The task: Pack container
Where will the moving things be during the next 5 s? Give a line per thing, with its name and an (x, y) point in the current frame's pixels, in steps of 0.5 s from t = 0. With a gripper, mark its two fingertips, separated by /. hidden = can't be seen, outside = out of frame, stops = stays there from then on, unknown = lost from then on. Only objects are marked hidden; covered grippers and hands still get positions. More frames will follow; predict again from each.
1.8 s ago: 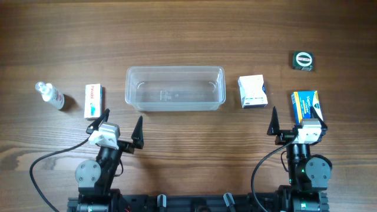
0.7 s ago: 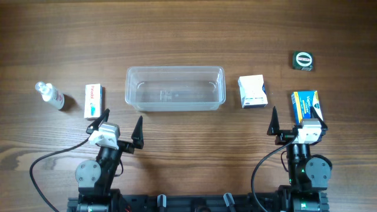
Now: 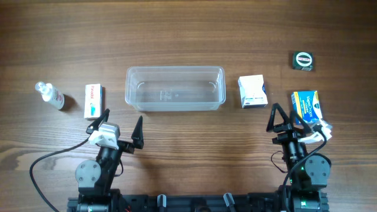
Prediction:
white medicine packet: (253, 91) (253, 91) (253, 91) (253, 91) (253, 91) (250, 64) (209, 65) (181, 81) (181, 87) (184, 91) (184, 91)
robot's right gripper: (276, 105)/(292, 111) (265, 79)/(294, 81) (259, 76)/(286, 77) (244, 89)/(271, 86) (245, 96)/(267, 93) (245, 80)/(261, 79) (188, 72)/(206, 72) (173, 87)/(189, 88) (172, 91)/(190, 92) (176, 96)/(193, 96) (172, 88)/(195, 87)

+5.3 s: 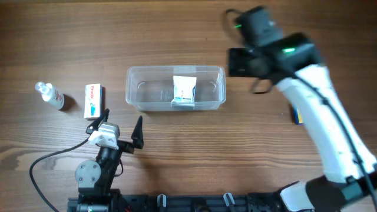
blue and yellow VapoDrops box: (307, 107) (307, 107) (307, 107) (307, 107) (301, 100) (285, 83) (270, 66) (229, 59) (184, 70) (187, 80) (186, 86)
robot's right gripper: (226, 64)/(260, 64) (300, 72)/(333, 70) (296, 90)/(326, 89) (294, 102)/(323, 101) (293, 110)/(321, 110) (294, 109)/(315, 109) (291, 90)/(311, 92) (195, 57)/(215, 56) (171, 76)/(192, 77) (176, 80)/(197, 80) (174, 86)/(195, 86)

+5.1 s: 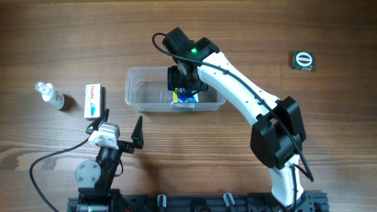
white medicine packet: (183, 92) (184, 92) (184, 92) (184, 92) (183, 92) (180, 92) (175, 92) (171, 92) stops
blue and yellow VapoDrops box: (185, 87) (186, 88) (188, 89) (190, 90) (189, 90) (185, 90) (178, 90) (172, 91) stops
robot's right gripper: (174, 86)/(195, 86) (175, 88)/(196, 88) (173, 88)/(197, 88) (190, 82)/(204, 82) (211, 84)/(211, 84) (201, 87)/(201, 87) (191, 89)/(191, 89) (177, 92)/(178, 92) (169, 95)/(169, 95) (166, 96)/(166, 96) (163, 92)/(163, 92)

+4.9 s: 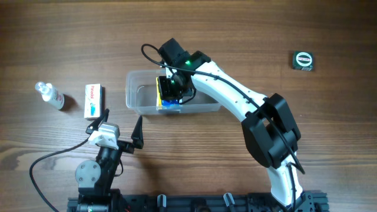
small dark green box: (303, 61) (303, 61) hidden (303, 61) (303, 61) (303, 61) (302, 59) (290, 57) (217, 63) (198, 83) (197, 88)
robot's right gripper: (164, 97)/(164, 97) (205, 60)/(237, 60) (291, 57)/(324, 68) (305, 34)/(336, 40) (296, 51)/(322, 55) (294, 54)/(318, 59) (296, 60)/(311, 63) (290, 44)/(305, 48) (209, 62)/(226, 60) (188, 82)/(204, 81) (189, 83)/(208, 83)

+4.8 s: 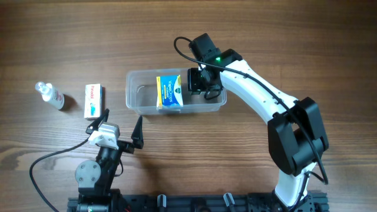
robot's left gripper: (109, 110)/(140, 117) (109, 110)/(140, 117) (109, 110)/(140, 117) (113, 109)/(143, 118) (81, 107)/(119, 109) (60, 100)/(92, 87) (74, 90)/(100, 80) (74, 94)/(102, 90) (83, 99)/(110, 95) (84, 102)/(111, 97) (86, 103)/(112, 98)
robot's right gripper: (191, 85)/(208, 85) (186, 81)/(210, 80) (272, 41)/(303, 52) (270, 54)/(300, 64) stops

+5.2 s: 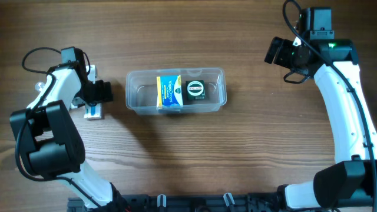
white Panadol box: (94, 101) (97, 101) (107, 65) (120, 79) (120, 79) (120, 79) (119, 79) (118, 79) (107, 61) (132, 71) (140, 83)
robot's left gripper: (87, 103)/(111, 99) (92, 103)/(106, 100) (102, 68)/(116, 68) (116, 49)/(137, 51) (103, 68)/(122, 63) (109, 74)/(128, 69) (108, 69)/(126, 67) (113, 76)/(128, 75) (106, 66)/(118, 65) (135, 69)/(150, 71) (135, 83)/(150, 83)

